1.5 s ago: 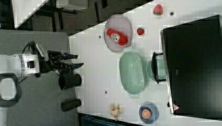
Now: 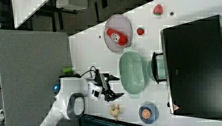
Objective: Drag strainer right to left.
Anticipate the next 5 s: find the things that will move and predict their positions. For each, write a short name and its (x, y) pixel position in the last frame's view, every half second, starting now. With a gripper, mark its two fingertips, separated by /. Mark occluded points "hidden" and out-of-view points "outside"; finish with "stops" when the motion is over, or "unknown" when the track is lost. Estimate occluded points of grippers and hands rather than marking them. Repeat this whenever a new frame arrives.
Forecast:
green oval strainer: (132, 73) (132, 73) (132, 73) (130, 73) (127, 74) (123, 76) (117, 77) (111, 79) (103, 79) (96, 79) (94, 80)
black robot gripper: (120, 79)/(125, 94) (127, 75)/(130, 89) (133, 71)/(136, 85) (132, 69)/(134, 83) (125, 68)/(127, 81) (119, 68)/(121, 81) (113, 69)/(115, 82) (108, 71)/(110, 83) (102, 72)/(103, 83) (96, 73)/(96, 84) (94, 75)/(94, 86)

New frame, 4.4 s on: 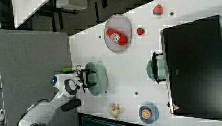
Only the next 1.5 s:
black robot gripper: (96, 72)/(97, 83) (94, 75)/(95, 86) (91, 77)/(91, 89) (72, 77)/(72, 91)

